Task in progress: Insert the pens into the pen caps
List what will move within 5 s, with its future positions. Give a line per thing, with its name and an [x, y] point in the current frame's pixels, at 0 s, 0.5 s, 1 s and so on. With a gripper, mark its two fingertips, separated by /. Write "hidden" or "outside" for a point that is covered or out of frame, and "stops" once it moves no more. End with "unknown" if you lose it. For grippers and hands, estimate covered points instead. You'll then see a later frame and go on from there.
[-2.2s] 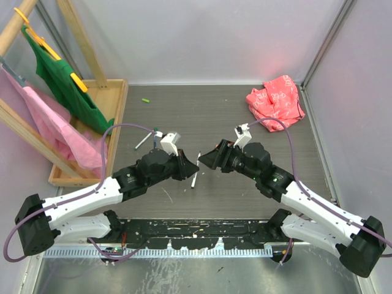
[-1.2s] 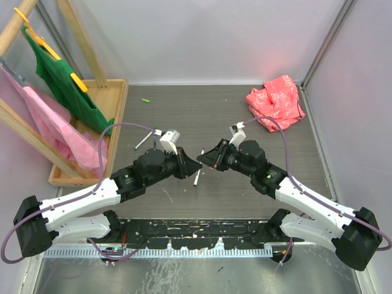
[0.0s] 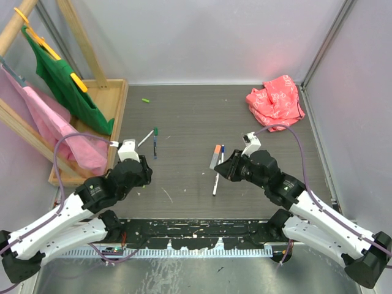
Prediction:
white pen with black tip: [217, 177] [220, 181] [222, 185] [223, 186] stops
black pen cap: hidden hidden hidden hidden hidden hidden [148, 171] [158, 171] [181, 179] [186, 183] [190, 186]
robot's left gripper: [142, 170]/[151, 170] [138, 172]/[146, 170] [141, 174]/[148, 172] [145, 170]/[151, 169] [143, 171]/[149, 170] [142, 171]/[148, 170] [145, 169]/[148, 169] [153, 169]/[155, 168] [179, 177]/[182, 177] [191, 184]/[193, 185] [189, 183]/[195, 184]
robot's right gripper: [216, 168]/[218, 168] [220, 173]/[222, 173] [221, 175]/[223, 175] [221, 177]/[224, 177] stops

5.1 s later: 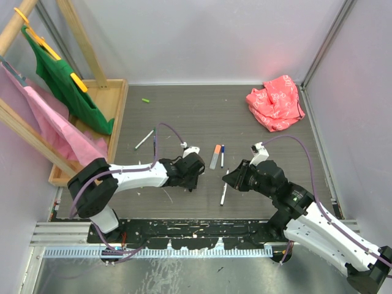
white pen with black tip: [225, 187] [216, 177] [206, 166] [196, 164] [194, 165] [192, 165] [184, 164] [165, 164] [147, 166] stops
robot's left gripper: [189, 183]/[196, 184] [187, 169]/[196, 171] [184, 165]/[193, 169] [190, 166]/[198, 171] [193, 167]/[198, 169] [196, 167]/[198, 168] [192, 165]/[193, 165] [169, 167]/[171, 167] [151, 167]/[153, 167] stops
robot's right gripper: [224, 178]/[226, 178] [229, 166]/[231, 166] [207, 157]/[209, 157] [194, 155]/[196, 155] [191, 156]/[193, 156] [190, 157]/[192, 157] [192, 157]/[195, 156] [196, 164]/[204, 161] [192, 178]/[200, 173] [190, 182]/[199, 175] [193, 182]/[202, 175]

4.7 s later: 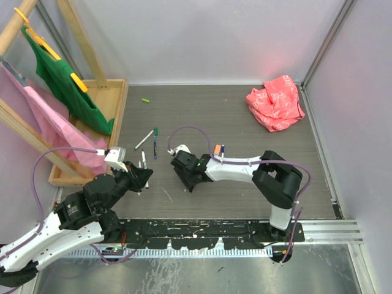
white pen with black tip: [145, 169] [148, 170] [150, 169] [150, 169] [146, 169] [144, 168] [143, 168] [150, 167] [166, 166] [181, 164] [195, 162]
black pen cap: [192, 188] [194, 190] [197, 195] hidden hidden hidden hidden hidden hidden [225, 128] [218, 129]
robot's left gripper: [150, 169]/[152, 170] [152, 170]/[153, 171] [154, 170]/[156, 171] [155, 170]/[157, 171] [150, 169]/[152, 169] [148, 169]/[150, 169] [148, 169]/[150, 169] [149, 169]/[151, 170] [163, 170]/[165, 170] [184, 167]/[185, 168] [200, 165]/[201, 166]
robot's right gripper: [190, 182]/[199, 175] [197, 184]/[206, 177] [199, 192]/[209, 185] [196, 193]/[204, 185] [194, 201]/[200, 192] [193, 199]/[198, 193] [195, 198]/[198, 194] [201, 192]/[202, 191] [211, 154]/[212, 154] [221, 132]/[222, 132] [218, 128]/[219, 127]

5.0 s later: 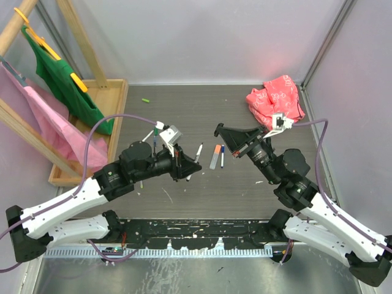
black pen cap: [218, 129] [212, 132] [207, 134] [205, 135] [205, 135] [206, 135] [205, 135] [203, 138] [207, 136] [205, 135] [204, 137]
robot's right gripper: [219, 127]/[219, 127] [211, 130]/[211, 129] [209, 131]/[210, 131] [206, 133]/[207, 132] stops

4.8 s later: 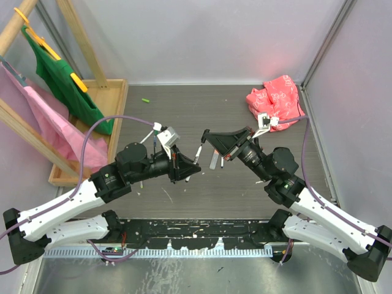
white pen with black tip: [194, 162] [194, 162] [194, 162] [194, 162] [195, 162] [196, 161] [197, 155] [191, 153] [190, 159] [192, 161] [194, 162]
black pen cap: [205, 136] [204, 138] [203, 139] [201, 141] [202, 144] [203, 144] [202, 137] [195, 136] [195, 143] [197, 147] [199, 147]
robot's left gripper: [199, 166]/[200, 167] [198, 166]/[200, 167] [198, 166]/[200, 167] [198, 165]/[200, 167] [198, 164]/[200, 166] [200, 163]/[202, 164] [202, 154]/[204, 155] [195, 152]/[196, 153] [197, 163]/[198, 165] [199, 165]/[200, 167] [199, 165]/[200, 167]
robot's right gripper: [206, 134]/[206, 133] [205, 135]/[206, 135] [204, 137]/[205, 136] [202, 140]/[202, 140] [203, 142]/[203, 142] [203, 144]/[203, 144] [202, 150]/[203, 149] [210, 143]/[214, 139] [198, 135]/[205, 129] [193, 140]/[196, 135] [191, 141]/[193, 137]

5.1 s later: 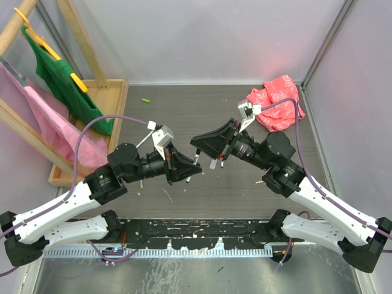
white pen with black tip: [194, 162] [195, 161] [195, 162] [194, 166] [194, 154] [185, 145] [185, 156] [187, 154] [195, 154] [200, 150] [204, 150]
black pen cap: [200, 148] [200, 146] [200, 148] [199, 154] [199, 142] [189, 128] [189, 140] [190, 138] hidden hidden hidden
robot's left gripper: [200, 165]/[201, 167] [201, 163]/[202, 165] [200, 162]/[201, 164] [197, 168]/[198, 170] [200, 156]/[201, 158] [192, 146]/[193, 148] [190, 157]/[191, 159] [189, 157]/[191, 158] [194, 159]/[196, 160] [199, 157]/[201, 157] [203, 157]/[205, 157]
robot's right gripper: [191, 141]/[193, 138] [192, 139]/[193, 137] [189, 141]/[190, 139] [190, 148]/[192, 146] [194, 137]/[198, 133] [213, 148]/[223, 138] [205, 172]/[226, 163] [219, 169]/[241, 167] [225, 169]/[247, 170] [230, 172]/[250, 173] [230, 175]/[249, 176]

